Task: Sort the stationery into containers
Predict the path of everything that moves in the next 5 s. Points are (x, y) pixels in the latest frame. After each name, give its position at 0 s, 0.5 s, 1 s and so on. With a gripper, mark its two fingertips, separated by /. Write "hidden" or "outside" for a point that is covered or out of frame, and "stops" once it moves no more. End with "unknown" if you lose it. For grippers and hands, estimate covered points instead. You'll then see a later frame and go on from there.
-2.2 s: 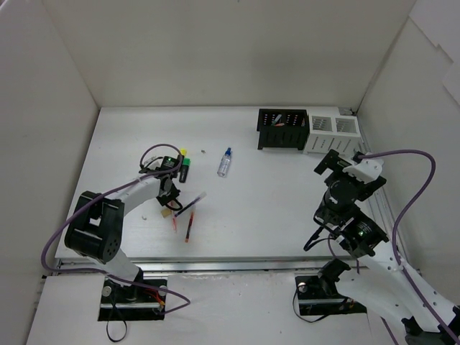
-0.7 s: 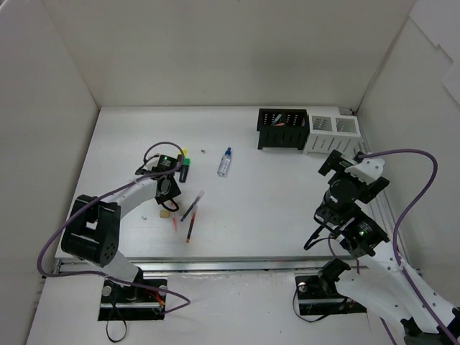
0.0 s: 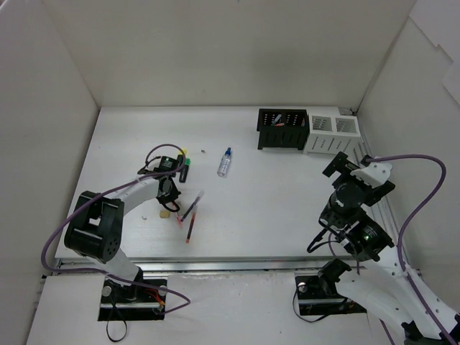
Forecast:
pink pen: (175, 211) (171, 213) (171, 213) (173, 213) (181, 163) (219, 133) (233, 157) (234, 162) (236, 160) (255, 130) (269, 118)
robot's left gripper: (172, 200)/(172, 200) (167, 190)/(169, 189) (171, 199)/(179, 198) (174, 201)/(175, 201) (178, 162)/(178, 162) (224, 118)/(225, 119) (239, 151)/(239, 151) (240, 155)/(241, 155) (239, 154)/(241, 158) (201, 152)/(220, 167) (172, 180)/(195, 186)
robot's right gripper: (343, 157)/(371, 175) (346, 159)/(374, 177) (346, 159)/(374, 177) (347, 159)/(374, 178) (342, 159)/(371, 175) (277, 158)/(305, 151) (247, 152)/(268, 145) (236, 147)/(249, 145) (235, 146)/(236, 145) (260, 104)/(260, 104) (272, 91)/(273, 91)

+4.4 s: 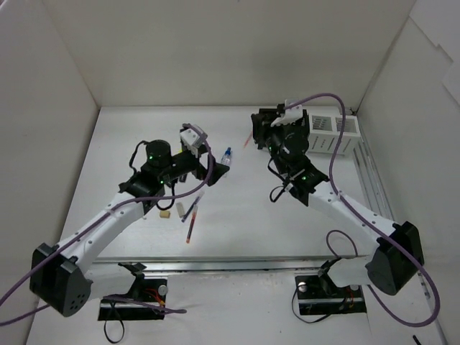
pink pen: (254, 132) (267, 119) hidden (276, 116) stops
dark blue pen: (193, 206) (193, 206) (193, 206) (193, 206) (193, 206) (196, 198) (203, 175) (213, 185) (218, 186) (222, 181) (232, 166)
robot's left gripper: (212, 150)/(229, 167) (174, 180)/(196, 186) (170, 185)/(193, 189) (181, 194)/(202, 199) (195, 195)/(204, 198) (202, 195)/(203, 195) (214, 162)/(215, 163) (226, 178)/(227, 179) (229, 177)/(229, 178) (229, 172)/(230, 173) (221, 163)/(237, 179)
robot's right gripper: (254, 115)/(255, 115) (271, 89)/(272, 89) (258, 104)/(278, 102) (257, 138)/(281, 137) (280, 164)/(305, 167) (283, 168)/(309, 171) (265, 171)/(288, 170) (232, 171)/(248, 171) (226, 171)/(232, 172) (228, 167)/(229, 167) (236, 156)/(236, 156)

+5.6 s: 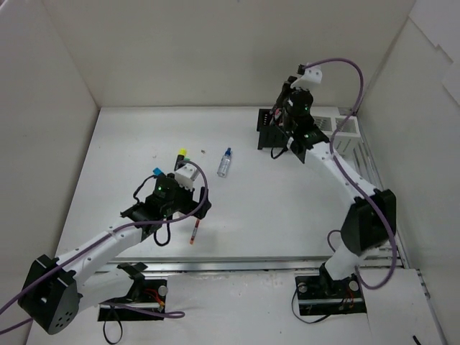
dark blue pen: (280, 101) hidden (275, 119) (275, 119) (275, 119) (275, 119) hidden hidden hidden (275, 119) (275, 119)
red-orange pen: (197, 226) (197, 226) (198, 225) (205, 224) (217, 206) (221, 198) (260, 132) hidden hidden hidden (276, 121)
robot's left gripper: (190, 194)/(211, 204) (180, 203)/(202, 209) (189, 221)/(203, 225) (204, 226)/(204, 226) (218, 205)/(218, 205) (224, 197)/(224, 197) (177, 170)/(202, 173) (139, 172)/(161, 161) (146, 174)/(166, 162) (155, 178)/(165, 172) (165, 164)/(165, 164)
robot's right gripper: (285, 85)/(286, 85) (266, 99)/(281, 101) (272, 109)/(296, 114) (280, 143)/(303, 149) (236, 176)/(256, 177) (222, 187)/(225, 187) (257, 125)/(258, 125) (273, 96)/(275, 96) (261, 105)/(284, 103) (269, 114)/(294, 112) (261, 146)/(283, 141)

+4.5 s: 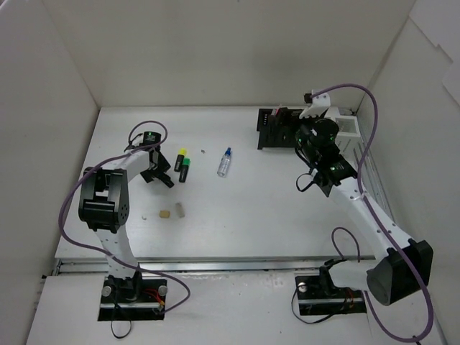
blue-capped highlighter: (163, 178) (172, 176) (172, 176) (170, 176) (188, 169) (208, 175) hidden (251, 144) hidden hidden (295, 127)
robot's left gripper: (156, 178)/(165, 172) (166, 165)/(166, 165) (166, 171)/(177, 168) (170, 177)/(174, 176) (185, 172)/(189, 173) (209, 178)/(212, 181) (214, 175)/(218, 177) (180, 153)/(203, 161) (163, 152)/(184, 153) (165, 155)/(185, 155) (171, 159)/(183, 159)
robot's right gripper: (270, 116)/(296, 114) (260, 149)/(281, 143) (257, 161)/(278, 156) (259, 161)/(281, 159) (247, 161)/(266, 158) (216, 168)/(233, 169) (213, 165)/(215, 165) (261, 123)/(263, 123) (297, 100)/(299, 101) (288, 109)/(307, 113) (300, 102)/(322, 108)

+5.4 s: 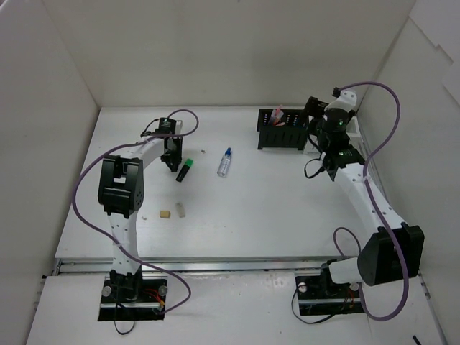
yellow-capped highlighter: (176, 160) (191, 163) (200, 165) hidden (224, 160) (281, 113) (298, 109) hidden (295, 126) stops
green-capped highlighter: (185, 170) hidden hidden hidden hidden (185, 170) (185, 170) (184, 170) (183, 170) (187, 173) (202, 172)
robot's left gripper: (176, 162)/(180, 162) (188, 157)/(191, 158) (203, 173)/(207, 175) (204, 174)/(208, 176) (193, 163)/(215, 173) (164, 151)/(186, 157) (173, 156)/(191, 163) (176, 162)/(188, 167) (179, 170)/(185, 172) (183, 178)/(186, 179) (204, 174)/(207, 176)
robot's right gripper: (303, 111)/(325, 119) (252, 146)/(271, 148) (213, 161)/(232, 162) (206, 162)/(207, 162) (222, 148)/(224, 148) (301, 86)/(303, 86) (300, 103)/(303, 104) (293, 105)/(314, 114) (308, 103)/(331, 114) (312, 121)/(334, 132) (232, 163)/(251, 166)

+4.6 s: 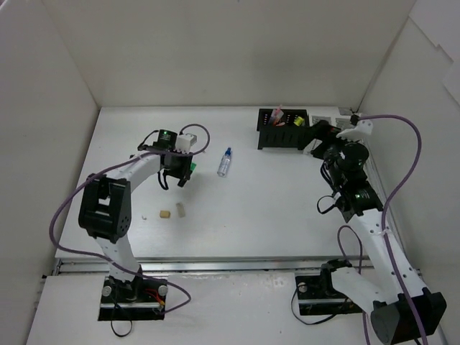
green-capped highlighter: (188, 175) (206, 172) hidden hidden hidden hidden hidden (297, 125) stops
clear bottle with blue cap: (225, 162) (225, 162) (225, 162) hidden (225, 162) (225, 162) (225, 162) hidden (235, 168) (241, 165) hidden
robot's left gripper: (186, 176)/(189, 178) (206, 177)/(209, 179) (208, 178)/(212, 179) (205, 170)/(224, 181) (184, 161)/(204, 169) (198, 151)/(216, 157) (217, 155)/(233, 164) (225, 167)/(230, 170) (226, 180)/(230, 182) (240, 176)/(243, 179) (242, 172)/(246, 175)
robot's right gripper: (299, 128)/(321, 135) (222, 166)/(241, 169) (210, 167)/(221, 170) (221, 156)/(223, 156) (299, 98)/(301, 99) (301, 107)/(304, 108) (294, 103)/(314, 113) (308, 125)/(329, 136) (274, 155)/(293, 163) (239, 163)/(259, 169) (237, 157)/(244, 160)

